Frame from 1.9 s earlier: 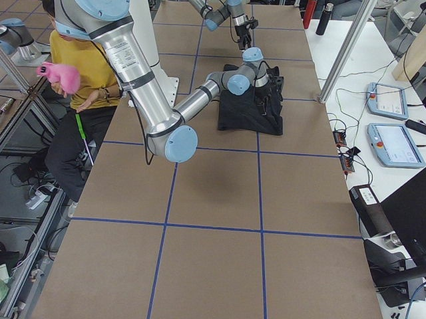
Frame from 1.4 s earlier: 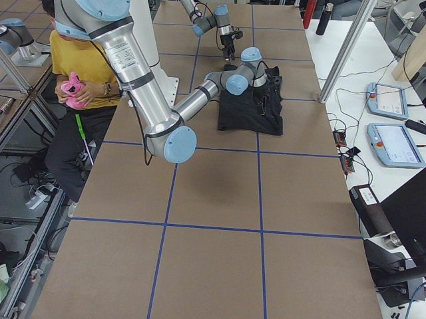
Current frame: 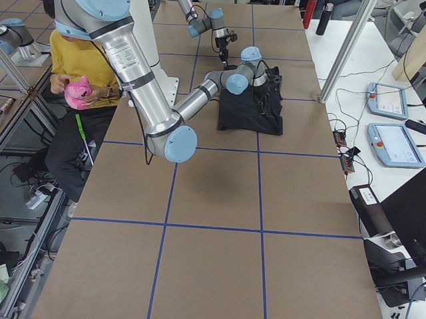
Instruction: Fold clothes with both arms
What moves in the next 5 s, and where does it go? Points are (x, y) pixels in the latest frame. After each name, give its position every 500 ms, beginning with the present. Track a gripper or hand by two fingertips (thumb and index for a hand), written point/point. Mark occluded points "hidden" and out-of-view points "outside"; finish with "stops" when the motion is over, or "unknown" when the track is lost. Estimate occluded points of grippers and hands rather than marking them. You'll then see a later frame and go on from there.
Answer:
black garment: (251, 100) (251, 100) (255, 90) (260, 79) (265, 77) (270, 76) stops
hand on the left: (69, 78)/(65, 87) (67, 86)/(70, 96) (68, 88)/(71, 97) (69, 90)/(73, 96) (69, 90)/(74, 95) (70, 92)/(75, 97) (83, 119)/(79, 132) (78, 118)/(76, 130) (73, 117)/(72, 127) (71, 107)/(73, 115) (70, 94)/(75, 101)
robot's left gripper: (227, 67)/(226, 69) (226, 66)/(226, 67) (235, 60)/(235, 60) (261, 48)/(260, 48) (283, 49)/(282, 49) (292, 46)/(291, 47) (288, 39)/(283, 45) (285, 37)/(280, 44) stops
robot's right gripper: (268, 103)/(265, 116) (268, 103)/(264, 115) (268, 103)/(264, 115) (267, 102)/(264, 114) (266, 101)/(262, 113) (265, 100)/(262, 113) (269, 90)/(266, 102) (277, 84)/(272, 96) (275, 87)/(270, 97) (270, 90)/(266, 98) (268, 92)/(265, 100)

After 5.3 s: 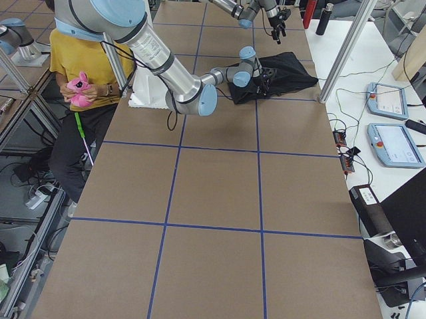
black garment: (270, 77) (270, 77) (266, 79) (262, 80) (256, 85) (253, 88) stops
pink plush toy: (80, 90) (79, 89) (79, 91) (79, 92) (77, 95) (75, 94) (75, 89) (72, 84) (71, 84) (73, 89) (77, 92)
hand on the left: (70, 86)/(76, 92) (69, 85)/(75, 90) (70, 87)/(76, 95) (71, 90)/(77, 100) (66, 92)/(72, 104) (64, 89)/(66, 99) (63, 76)/(57, 82) (62, 72)/(55, 78) (62, 75)/(58, 82) (63, 79)/(62, 88) (64, 83)/(66, 91)
hand on the right: (89, 85)/(81, 92) (87, 83)/(79, 88) (88, 84)/(79, 91) (89, 85)/(79, 95) (86, 88)/(78, 99) (87, 88)/(79, 99) (91, 85)/(86, 93) (88, 76)/(84, 82) (88, 76)/(83, 84) (90, 84)/(84, 95) (92, 90)/(85, 103)
robot's right gripper: (268, 93)/(266, 98) (267, 95)/(266, 95) (262, 89)/(262, 90) (256, 93)/(255, 94) (242, 102)/(242, 102) (241, 97)/(239, 102) (231, 86)/(227, 99) (220, 88)/(216, 99) (220, 93)/(219, 98) stops

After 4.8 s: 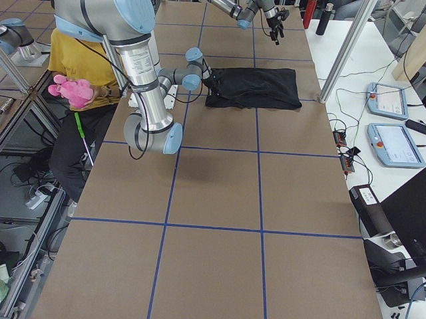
hand on the left: (63, 82)/(64, 91) (64, 83)/(67, 92) (65, 84)/(70, 93) (67, 82)/(72, 90) (68, 80)/(74, 87) stops
hand on the right: (91, 88)/(85, 102) (90, 88)/(82, 101) (86, 85)/(77, 95) (86, 84)/(77, 92) (86, 82)/(77, 88) stops
robot's left gripper: (282, 39)/(278, 46) (282, 39)/(278, 46) (282, 39)/(278, 46) (282, 39)/(278, 46) (282, 40)/(278, 46) (263, 52)/(261, 55) (231, 58)/(230, 60) (213, 68)/(211, 71) (209, 71)/(208, 75) (207, 74)/(207, 77) (207, 76)/(207, 78)
robot's right gripper: (220, 96)/(220, 97) (220, 97)/(220, 97) (216, 104)/(216, 104) (213, 106)/(213, 107) (224, 96)/(222, 105) (228, 94)/(225, 107) (228, 98)/(226, 111) (227, 101)/(226, 115) stops

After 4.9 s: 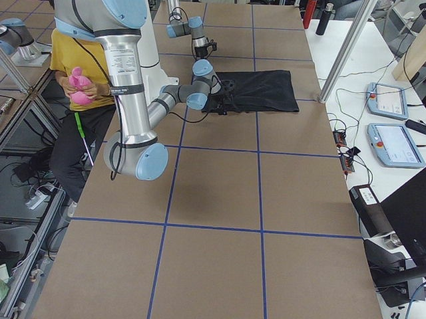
robot's right gripper: (227, 100)/(226, 114) (227, 100)/(226, 114) (231, 95)/(226, 109) (229, 87)/(221, 98) (224, 90)/(216, 101) (223, 95)/(215, 104) (223, 96)/(216, 105) (222, 97)/(218, 101) (223, 97)/(222, 98) (225, 96)/(219, 106) (223, 100)/(216, 110)

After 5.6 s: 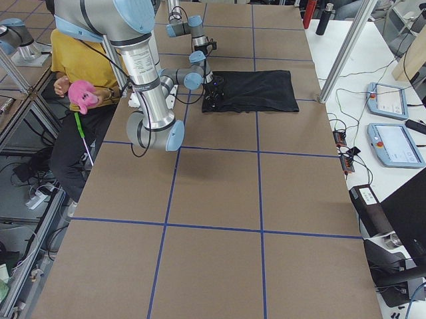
black garment: (250, 92) (249, 91) (247, 90) (239, 89) (224, 90) (224, 93) (230, 95) (233, 96) (236, 96) (239, 96) (241, 97)
pink plush toy: (83, 95) (79, 93) (75, 92) (75, 91) (76, 91) (65, 96) (48, 96) (33, 89) (33, 88) (50, 67) (59, 68)
hand on the left: (68, 79)/(67, 86) (65, 78)/(66, 87) (62, 77)/(65, 87) (63, 78)/(65, 88) (67, 80)/(67, 89) (58, 85)/(57, 94) (46, 84)/(42, 92) (36, 76)/(31, 82) (42, 77)/(34, 81) (46, 60)/(44, 69) (51, 61)/(51, 71)
hand on the right: (94, 91)/(88, 102) (90, 88)/(84, 98) (86, 85)/(79, 95) (85, 84)/(78, 94) (87, 85)/(79, 96) (88, 88)/(84, 102) (89, 94)/(87, 107) (91, 102)/(87, 110) (93, 108)/(90, 113) (92, 109)/(89, 114) (90, 103)/(87, 110)
robot's left gripper: (207, 77)/(207, 77) (207, 77)/(207, 77) (206, 75)/(206, 75) (200, 63)/(200, 63) (191, 50)/(191, 50) (201, 60)/(201, 60) (221, 61)/(221, 61) (236, 64)/(236, 65) (245, 71)/(245, 71) (250, 76)/(250, 76) (255, 75)/(255, 75)
robot's right gripper: (222, 100)/(216, 107) (220, 100)/(220, 101) (221, 98)/(220, 98) (206, 88)/(205, 89) (189, 78)/(188, 79) (202, 82)/(201, 82) (219, 86)/(218, 87) (231, 91)/(230, 92) (236, 93)/(235, 94) (246, 94)/(245, 95) (253, 98)/(252, 99)

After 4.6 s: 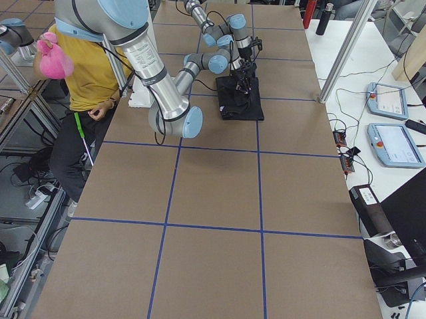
pink plush toy: (55, 59) (61, 71) (68, 83) (73, 91) (76, 90) (78, 89) stops
hand on the left: (46, 53)/(45, 64) (53, 63)/(53, 74) (59, 74)/(60, 83) (64, 81)/(66, 91) (65, 81)/(66, 92) (67, 81)/(69, 92) (69, 80)/(72, 92) (71, 80)/(75, 92) (71, 80)/(75, 91) (69, 80)/(74, 91) (67, 80)/(74, 92)
hand on the right: (92, 109)/(89, 114) (90, 101)/(87, 109) (88, 92)/(85, 104) (87, 87)/(83, 101) (90, 89)/(83, 103) (90, 88)/(84, 99) (91, 86)/(86, 96) (91, 85)/(86, 92) stops
robot's left gripper: (251, 76)/(251, 76) (256, 75)/(256, 75) (258, 71)/(257, 75) (262, 61)/(259, 67) (263, 59)/(259, 65) (263, 59)/(259, 65) (263, 59)/(259, 64) (261, 56)/(257, 61) (261, 42)/(256, 49) (259, 20)/(255, 28) outside/(251, 6)
robot's right gripper: (248, 95)/(248, 96) (254, 99)/(253, 100) (262, 86)/(257, 93) (250, 80)/(244, 90) (242, 88)/(240, 92) (255, 95)/(255, 95) (278, 97)/(278, 97) (283, 95)/(282, 98) (281, 98)/(278, 109) (267, 119)/(267, 132) (251, 161)/(253, 179)

